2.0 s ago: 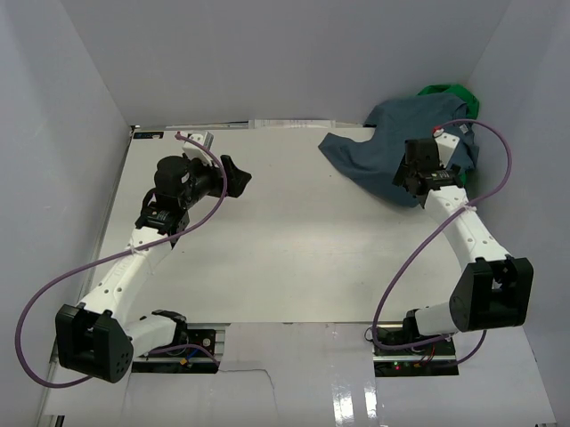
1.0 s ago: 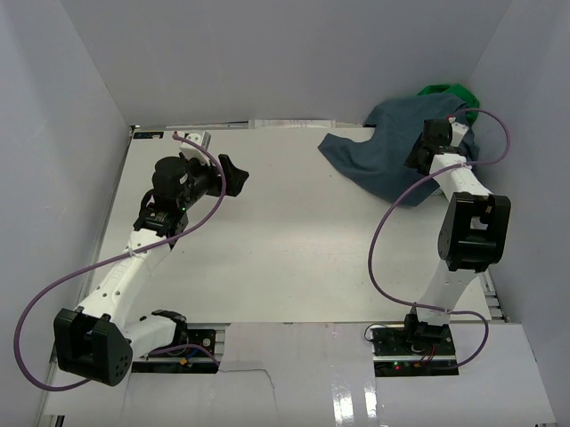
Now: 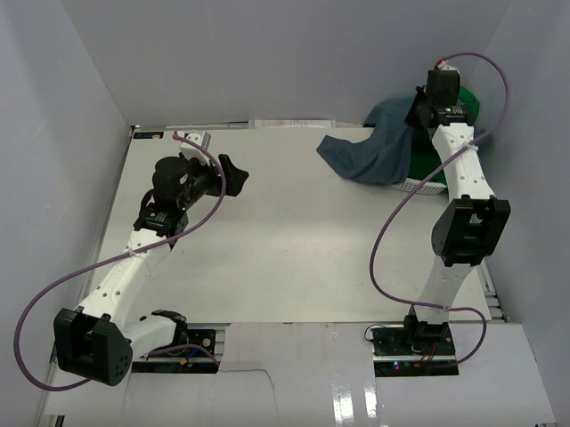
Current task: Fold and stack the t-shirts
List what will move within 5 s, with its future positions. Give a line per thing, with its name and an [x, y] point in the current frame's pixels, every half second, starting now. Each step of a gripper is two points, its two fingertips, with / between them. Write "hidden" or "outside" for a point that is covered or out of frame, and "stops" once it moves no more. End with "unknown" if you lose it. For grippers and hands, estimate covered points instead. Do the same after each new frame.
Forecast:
blue-gray t-shirt: [378, 145] [301, 166] [318, 269] [321, 271] [321, 271] [321, 271] [321, 271] [321, 271] [321, 271] [326, 271] [325, 255]
robot's left gripper: [222, 168]/[247, 173] [219, 168]/[245, 171] [212, 169]/[239, 171] [201, 175]/[230, 173] [163, 181]/[187, 165] [141, 192]/[156, 168] [146, 194]/[160, 169] [148, 198]/[161, 174] [148, 198]/[161, 174] [153, 202]/[167, 179] [222, 222]/[243, 214]
robot's right gripper: [409, 121]/[409, 121] [326, 108]/[326, 108] [328, 172]/[328, 172] [314, 173]/[339, 168] [285, 288]/[303, 266] [261, 327]/[276, 300] [247, 338]/[260, 313] [249, 338]/[259, 318] [254, 322]/[254, 322] [245, 201]/[245, 201] [283, 152]/[283, 152]

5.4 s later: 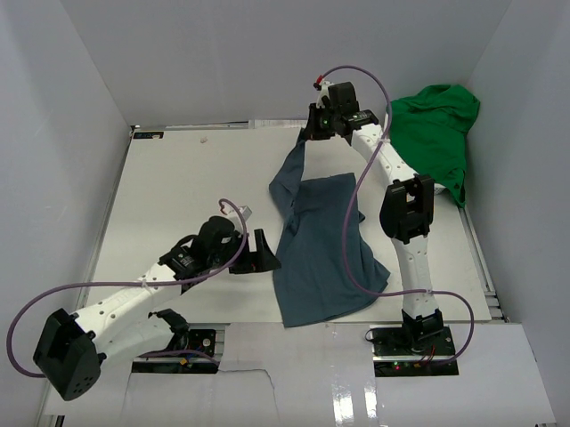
blue-gray t-shirt: [325, 242] [325, 242] [325, 242] [325, 242] [325, 242] [325, 242] [318, 227] [310, 206] [278, 194] [296, 180] [297, 211]
robot's left gripper: [259, 266]/[281, 265] [266, 297]/[290, 298] [262, 312]/[287, 311] [271, 319]/[294, 319] [278, 319]/[297, 320] [283, 319]/[297, 319] [289, 317]/[289, 317] [251, 232]/[251, 232] [196, 181]/[196, 181] [172, 141]/[172, 141] [144, 157]/[144, 157]
robot's right gripper: [304, 136]/[304, 136] [305, 137]/[305, 137] [306, 142]/[306, 142] [307, 142]/[307, 142] [307, 142]/[307, 142] [308, 143]/[308, 143] [311, 145]/[311, 145] [337, 93]/[337, 93] [362, 103]/[362, 103] [402, 106]/[402, 106] [451, 160]/[451, 160]

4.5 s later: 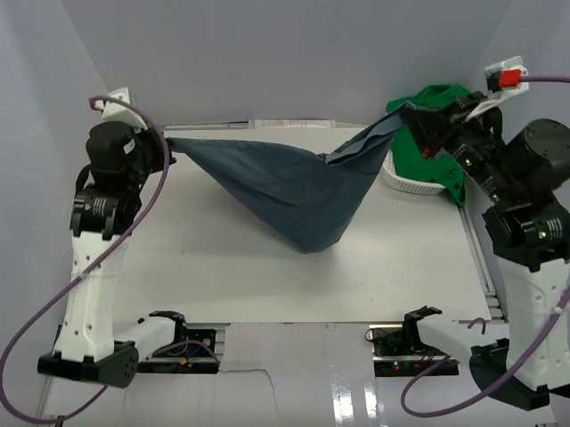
blue-gray t-shirt: [299, 178] [299, 214] [315, 242] [315, 250] [311, 269] [324, 339] [312, 314] [267, 274] [273, 255] [271, 251] [266, 248]
robot's left gripper: [169, 141]/[169, 141] [144, 158]/[144, 158] [114, 154]/[114, 154] [73, 142]/[73, 142] [44, 157]/[44, 157] outside [91, 169]/[91, 169] [146, 180]/[146, 180] [181, 182]/[181, 182] [185, 173]/[185, 173] [173, 164]/[173, 164]
robot's right gripper: [405, 108]/[405, 108] [456, 165]/[456, 165] [522, 176]/[522, 176] outside outside outside outside [386, 163]/[386, 163] [356, 166]/[356, 166] [337, 149]/[337, 149] [327, 148]/[327, 148]

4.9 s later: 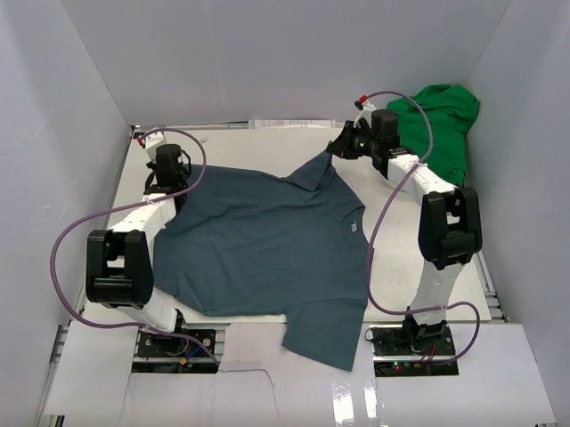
robot's left gripper: [173, 167]/[173, 167] [172, 162]/[172, 162] [163, 165]/[163, 165] [169, 167]/[169, 167] [171, 168]/[171, 168] [171, 177]/[171, 177] [170, 180]/[170, 180] [168, 180]/[168, 180] [168, 181]/[168, 181] [169, 178]/[169, 178] [168, 174]/[168, 174]
robot's right gripper: [328, 148]/[328, 148] [329, 142]/[329, 142] [331, 140]/[331, 140] [333, 128]/[333, 128] [327, 144]/[327, 144] [322, 150]/[322, 150] [329, 152]/[329, 152] [341, 154]/[341, 154] [344, 155]/[344, 155] [348, 158]/[348, 158] [351, 158]/[351, 158]

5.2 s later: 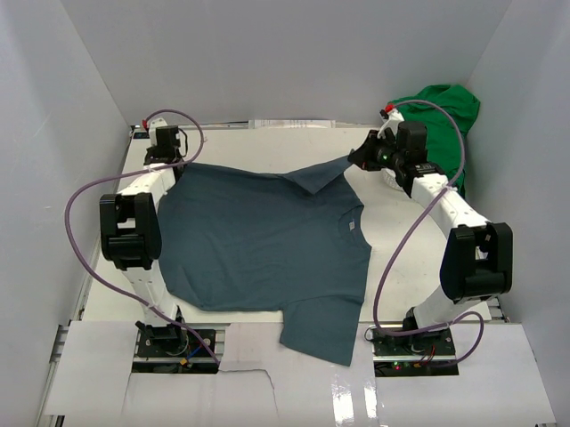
robot's left gripper: [169, 165]/[169, 165] [171, 164]/[182, 160] [163, 164]/[177, 157] [152, 179]/[162, 167] [163, 173]/[171, 163] [174, 168]/[182, 161] [177, 167]/[179, 166] [179, 165]/[179, 165] [181, 167]/[181, 167] [182, 167]/[182, 167] [178, 158]/[178, 158]
robot's right gripper: [350, 157]/[350, 157] [344, 151]/[344, 151] [344, 148]/[344, 148] [343, 149]/[343, 149] [343, 149]/[343, 149] [343, 150]/[343, 150] [343, 150]/[343, 150] [343, 150]/[343, 150] [343, 144]/[343, 144] [344, 149]/[344, 149] [346, 159]/[346, 159]

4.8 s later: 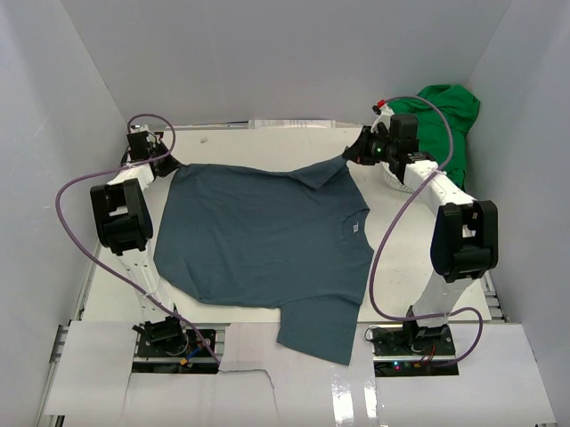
blue-gray t-shirt: [270, 245] [269, 246] [269, 246] [269, 247] [269, 249] [269, 252] [269, 253] stops
robot's left gripper: [181, 164]/[181, 164] [177, 160]/[177, 160] [172, 161]/[172, 161] [170, 164]/[170, 164] [167, 162]/[167, 162] [166, 175]/[166, 175] [166, 180]/[166, 180] [163, 175]/[163, 175] [165, 185]/[165, 185] [162, 196]/[163, 195] [146, 200]/[151, 195]
robot's right gripper: [345, 154]/[345, 154] [347, 160]/[347, 160] [351, 160]/[351, 160] [353, 168]/[353, 168] [351, 175]/[351, 175] [347, 184]/[347, 184] [350, 193]/[350, 193] [350, 198]/[350, 198] [348, 209]/[348, 209] [340, 223]/[350, 223] [341, 215]/[359, 216]

